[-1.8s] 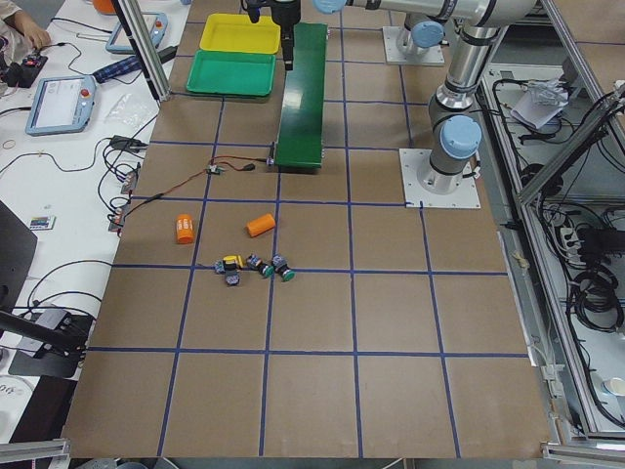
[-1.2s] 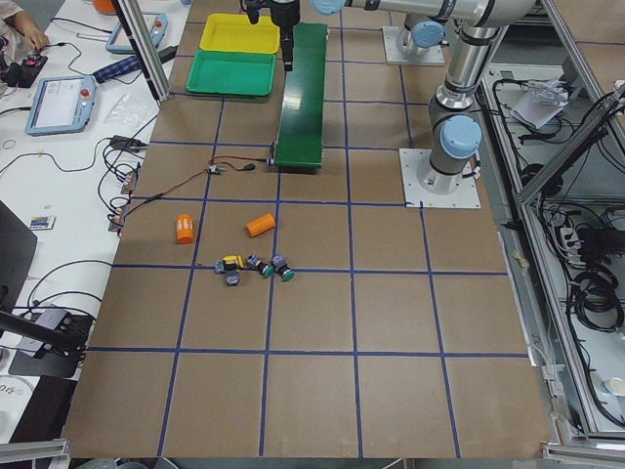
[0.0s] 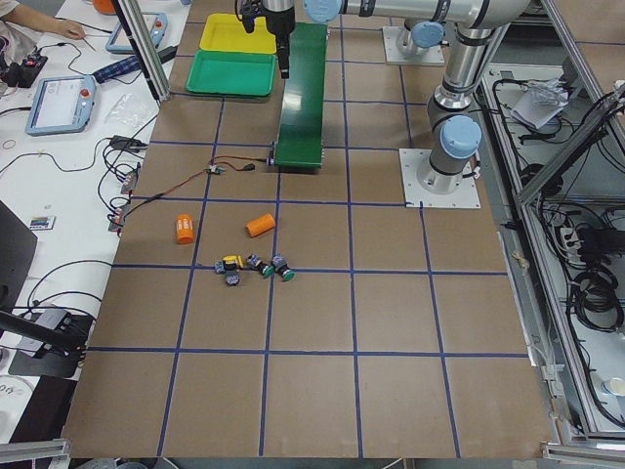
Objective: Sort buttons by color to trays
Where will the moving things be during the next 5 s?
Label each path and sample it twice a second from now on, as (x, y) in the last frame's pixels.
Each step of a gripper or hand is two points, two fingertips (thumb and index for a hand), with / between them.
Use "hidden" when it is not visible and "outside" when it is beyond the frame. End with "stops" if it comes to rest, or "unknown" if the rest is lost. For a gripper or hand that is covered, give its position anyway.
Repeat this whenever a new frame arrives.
plain orange cylinder: (261, 225) (261, 225) (261, 225) (262, 224) (264, 224) (272, 210) (287, 178) (295, 156) (301, 140) (303, 136) (296, 129)
robot's left gripper: (285, 81)/(283, 62) (274, 128)/(271, 106) (261, 196)/(254, 172) (263, 225)/(255, 203) (265, 239)/(256, 218) (272, 226)/(266, 215) (293, 186)/(283, 177) (305, 150)/(294, 146) (310, 138)/(298, 136) (305, 135)/(283, 130) (267, 150)/(253, 133)

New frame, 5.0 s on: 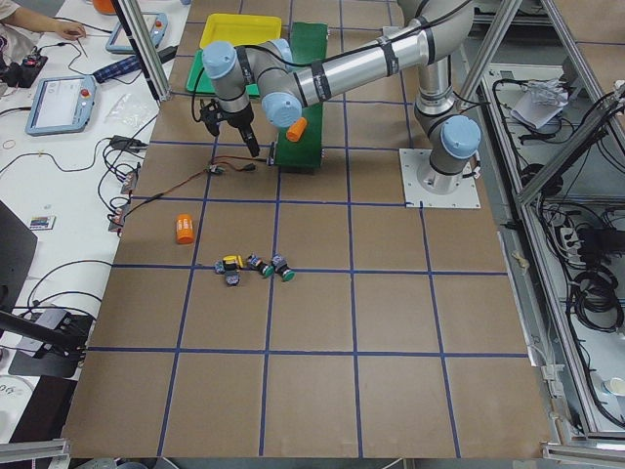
plain orange cylinder: (296, 129) (297, 125) (298, 122) (298, 118) (299, 115) (299, 111) (300, 107) (300, 105) (301, 102) hidden hidden
orange cylinder with white print: (185, 229) (185, 229) (185, 229) (185, 229) (192, 222) (207, 204) (223, 186) (251, 168) (284, 151) (297, 145) (297, 144)
human hand: (75, 40)/(82, 39) (74, 40)/(80, 39) (72, 39)/(79, 39) (71, 39)/(78, 40) (71, 39)/(78, 40) (71, 39)/(79, 40) (72, 39)/(80, 40) (73, 39)/(81, 40) (75, 40)/(83, 40) (72, 39)/(80, 39) (58, 42)/(65, 41)
robot's left gripper: (264, 152)/(250, 134) (216, 180)/(226, 156) (195, 218)/(217, 200) (177, 234)/(203, 220) (174, 238)/(199, 225) (180, 237)/(196, 228) (206, 208)/(219, 200) (245, 168)/(258, 161) (275, 155)/(288, 149) (292, 151)/(304, 144) (290, 154)/(309, 143)

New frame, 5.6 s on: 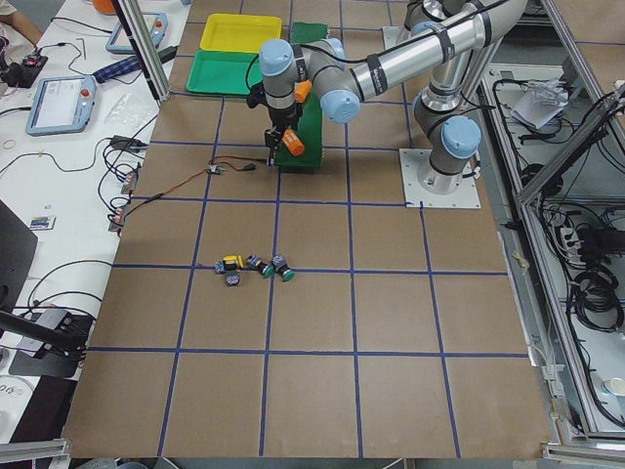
plain orange cylinder: (302, 92) (302, 89) (303, 85) (304, 82) (304, 78) (304, 75) (304, 72) (304, 69) (305, 66) (305, 63) (305, 60)
orange cylinder with white print: (293, 143) (298, 137) (304, 130) (307, 125) (305, 122) (303, 120) (304, 116) (304, 113) (305, 109) (305, 105) (305, 102)
yellow push button: (231, 271) (231, 271) (231, 271) (231, 271) (231, 271) (231, 271) (232, 271) (232, 271) (234, 267) (248, 230) (262, 194)
robot's left gripper: (279, 148)/(297, 130) (272, 180)/(280, 155) (259, 220)/(263, 193) (249, 256)/(252, 228) (250, 275)/(257, 247) (235, 291)/(250, 265) (228, 291)/(249, 270) (225, 285)/(248, 267) (227, 282)/(243, 269) (231, 269)/(243, 259) (247, 215)/(256, 203)

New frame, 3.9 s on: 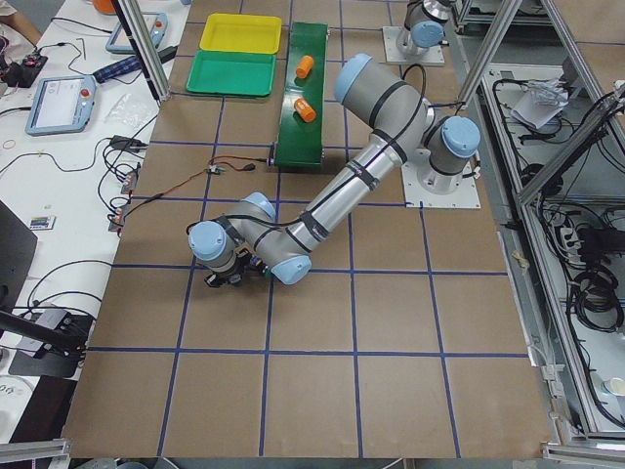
plain orange cylinder: (305, 66) (305, 64) (305, 61) (306, 59) hidden hidden hidden hidden hidden (308, 40) (308, 38)
orange cylinder with white print: (305, 109) (305, 106) (305, 102) (305, 100) hidden hidden (307, 89) (306, 87) (305, 84) (305, 81) (305, 77)
yellow push button: (232, 271) (246, 234) (260, 197) (272, 165) (276, 144) (286, 138) (296, 133) hidden hidden hidden hidden
robot's left gripper: (227, 282)/(244, 268) (230, 272)/(242, 262) (243, 220)/(253, 209) (272, 175)/(279, 164) (273, 153)/(284, 146) (291, 144)/(303, 138) (295, 141)/(306, 136) (292, 142)/(311, 134) (282, 143)/(303, 133) (251, 183)/(264, 163) (227, 235)/(229, 211)

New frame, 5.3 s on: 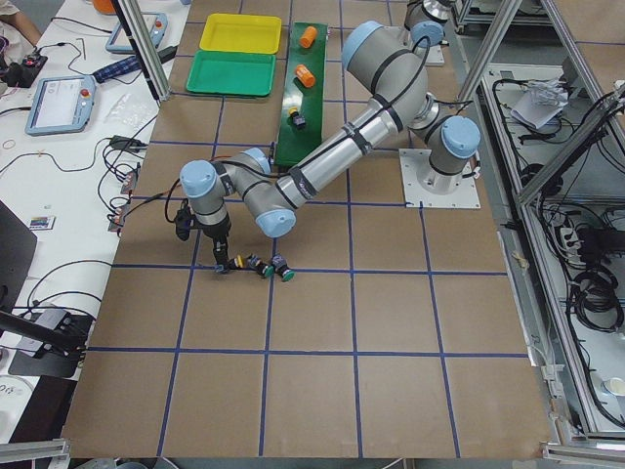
plain orange cylinder: (309, 36) (309, 34) (309, 33) (309, 30) (309, 28) (309, 25) (310, 22) (310, 19) (311, 18) (312, 19) (318, 19)
orange cylinder with white print: (305, 75) (305, 73) (305, 71) (306, 69) hidden hidden hidden hidden (307, 54) (307, 51) (307, 48)
yellow push button: (296, 118) (296, 115) (297, 112) (297, 110) hidden hidden hidden hidden hidden (299, 90) (299, 87)
yellow push button: (228, 265) (228, 264) (228, 264) (236, 252) (262, 207) (289, 163) (302, 142) (304, 140) hidden (304, 130) (304, 127)
robot's left gripper: (227, 259)/(226, 234) (228, 272)/(227, 248) (226, 272)/(226, 254) (230, 249)/(230, 238) (261, 182)/(260, 171) (292, 157)/(290, 148) (301, 145)/(299, 136) (287, 151)/(283, 131) (263, 198)/(266, 173) (245, 247)/(253, 222) (241, 274)/(252, 248)

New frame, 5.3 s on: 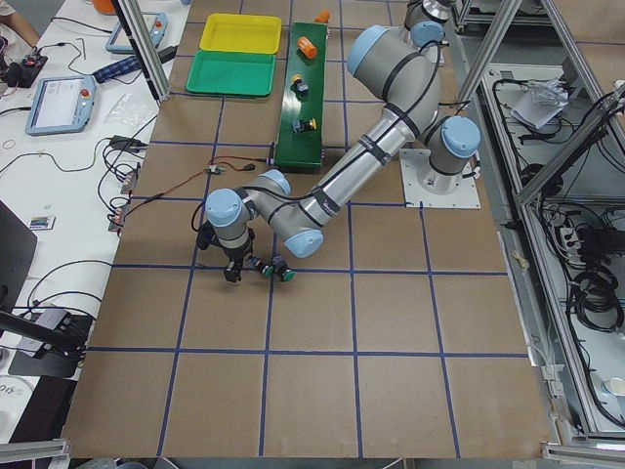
orange cylinder with white print: (307, 47) (307, 45) (307, 43) (308, 40) (308, 38) (308, 36) (308, 33) (308, 30) (308, 28) (309, 26) (309, 23)
yellow push button: (300, 85) (300, 82) (301, 80) (301, 77) (301, 75) (301, 72) (300, 67) (298, 57) (296, 48) (290, 36) (273, 18)
yellow push button: (305, 125) (305, 122) (305, 119) (305, 116) (305, 113) (306, 109) (306, 105) (306, 102) (306, 99) (307, 97) hidden
green push button: (260, 266) (260, 266) (260, 266) (260, 266) (260, 266) (260, 266) (259, 260) (258, 241) (257, 221) (264, 194) (292, 150)
robot's left gripper: (239, 277)/(250, 252) (236, 281)/(247, 256) (235, 283)/(246, 257) (235, 284)/(246, 259) (236, 284)/(247, 259) (233, 279)/(244, 253) (240, 276)/(251, 250) (252, 273)/(259, 254) (252, 258)/(256, 249) (259, 198)/(261, 189) (291, 156)/(290, 149)
robot's right gripper: outside outside outside (297, 19)/(315, 11) (288, 43)/(306, 37) (288, 61)/(307, 55) (291, 69)/(309, 61) (295, 72)/(312, 63) (299, 68)/(307, 64) (287, 42)/(296, 39) (270, 24)/(279, 21)

